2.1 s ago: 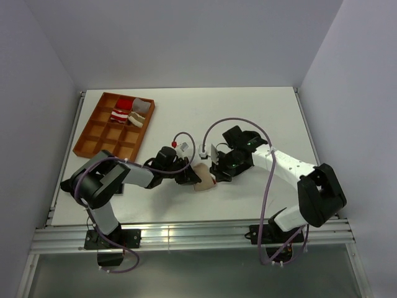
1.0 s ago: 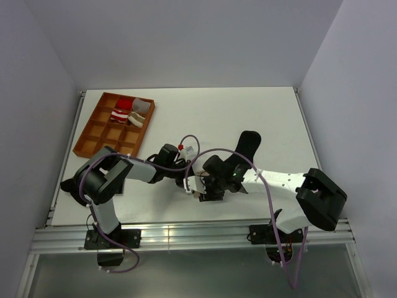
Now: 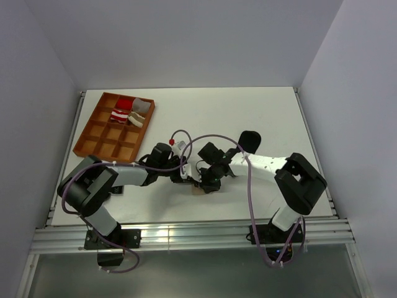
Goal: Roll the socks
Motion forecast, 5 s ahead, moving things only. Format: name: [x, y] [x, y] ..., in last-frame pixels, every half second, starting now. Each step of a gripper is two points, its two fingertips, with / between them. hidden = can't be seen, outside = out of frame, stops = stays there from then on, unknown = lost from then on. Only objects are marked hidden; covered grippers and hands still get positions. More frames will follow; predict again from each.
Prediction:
beige sock with red trim: [201, 185] [202, 183] [203, 179] [204, 180] [206, 181] [208, 181] stops
robot's left gripper: [195, 181]/[197, 180] [184, 178]/[186, 178] [186, 175]/[190, 176] [194, 174]/[199, 177] [198, 179]/[204, 183] [206, 181]/[206, 181] [208, 180]/[208, 180] stops
robot's right gripper: [206, 192]/[206, 189] [207, 189]/[207, 187] [206, 184]/[206, 183] [207, 186]/[207, 185] [209, 187]/[209, 186] [211, 188]/[212, 187] [215, 183]/[217, 178] [225, 172]/[228, 167] [230, 176]/[232, 168] [220, 184]/[220, 173] [217, 188]/[217, 177]

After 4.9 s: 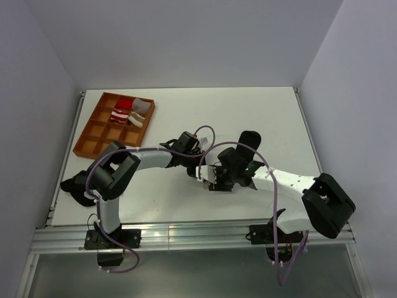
robot's left gripper: [210, 180]/[210, 180] [208, 180]/[209, 180] [199, 180]/[204, 178] [188, 176]/[197, 175] [194, 176]/[203, 179] [202, 177]/[205, 177] [207, 176]/[208, 176] [207, 174]/[208, 174] stops
robot's right gripper: [217, 187]/[217, 176] [216, 185]/[216, 181] [212, 187]/[212, 183] [212, 186]/[212, 183] [212, 185]/[212, 183] [212, 184]/[213, 183] [215, 185]/[217, 182] [217, 176]/[221, 171] [213, 173]/[217, 168] [214, 174]/[217, 170] [214, 177]/[215, 176]

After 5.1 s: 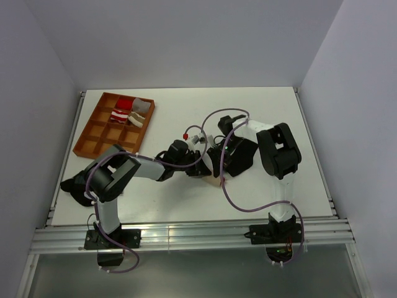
beige sock with red trim: [214, 180] [212, 183] [211, 185] [211, 185] [212, 185] [213, 185] [213, 185] [213, 185] [201, 170] [185, 151] [158, 124]
robot's left gripper: [209, 173]/[210, 173] [203, 174]/[209, 173] [190, 175]/[198, 172] [200, 191]/[207, 185] [208, 192]/[212, 185] [211, 190]/[213, 183] [212, 189]/[213, 185] [212, 188]/[214, 185] [206, 183]/[208, 180] [186, 171]/[189, 168] [153, 120]/[155, 117]
robot's right gripper: [214, 177]/[215, 176] [213, 181]/[214, 181] [213, 184]/[213, 184] [213, 184]/[214, 183] [213, 183]/[214, 183] [214, 184]/[214, 184] [215, 186]/[215, 185] [216, 185]/[218, 184] [220, 172]/[223, 169] [227, 153]/[231, 149] [235, 147]/[239, 142]

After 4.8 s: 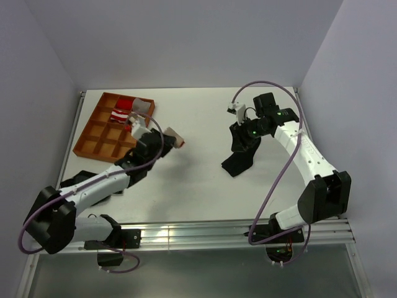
beige sock with red trim: [174, 138] [126, 115] [114, 119] [113, 122] [113, 126] [112, 129] [111, 130] [111, 130] [112, 130] [115, 128] [117, 128]
robot's left gripper: [170, 140]/[173, 137] [125, 114]/[127, 110] [112, 122]/[113, 119] [113, 126]/[114, 122] [112, 130]/[113, 127] [111, 134]/[112, 132] [109, 134]/[110, 131] [109, 134]/[110, 131] [111, 132]/[111, 132] [117, 131]/[117, 131] [119, 131]/[119, 129]
robot's right gripper: [232, 150]/[237, 145] [237, 146]/[242, 141] [242, 146]/[247, 141] [244, 148]/[249, 143] [244, 150]/[249, 145] [244, 151]/[249, 146] [245, 151]/[249, 146] [245, 151]/[250, 147] stops

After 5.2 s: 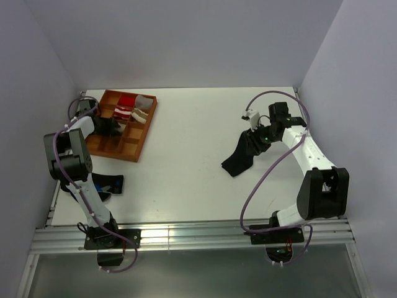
plain black sock: [243, 155] [243, 155] [243, 155] [243, 155] [243, 155] [243, 155] [243, 155] [242, 154] [234, 153] [209, 160] [208, 163]
robot's left gripper: [118, 133]/[119, 127] [116, 135]/[118, 126] [115, 132]/[118, 123] [110, 119]/[112, 111] [146, 128]/[150, 123] [150, 130]/[155, 126] [146, 132]/[152, 129] [149, 136]/[155, 132] [149, 137]/[155, 134] [151, 146]/[154, 144] [160, 151]/[163, 150]
robot's right gripper: [247, 153]/[251, 149] [247, 155]/[251, 151] [247, 155]/[251, 152] [247, 155]/[251, 151] [246, 166]/[251, 161] [231, 165]/[236, 160] [225, 170]/[230, 164] [226, 169]/[231, 164] [218, 168]/[220, 166] [195, 184]/[196, 183] [199, 185]/[202, 179]

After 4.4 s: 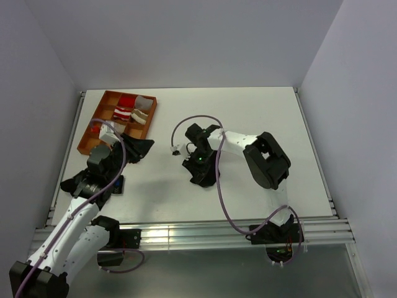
plain black sock: [209, 160] [208, 163] [207, 166] [204, 169] [205, 169] [207, 169] [208, 169] stops
robot's left gripper: [149, 142]/[152, 140] [160, 152]/[163, 151] [157, 147]/[160, 146] [154, 145]/[157, 144] [154, 145]/[157, 144] [160, 149]/[162, 149] [184, 164]/[185, 165] [196, 174]/[199, 176] [202, 178]/[204, 180] [203, 182]/[205, 185] [204, 184]/[206, 186]
robot's right gripper: [197, 183]/[198, 181] [198, 187]/[201, 182] [198, 187]/[201, 181] [196, 193]/[199, 187] [198, 190]/[198, 189] [201, 190]/[202, 189] [204, 189]/[204, 189] [205, 189]/[205, 189] [205, 189]/[205, 188] [207, 187]/[207, 187] [208, 187]/[208, 187]

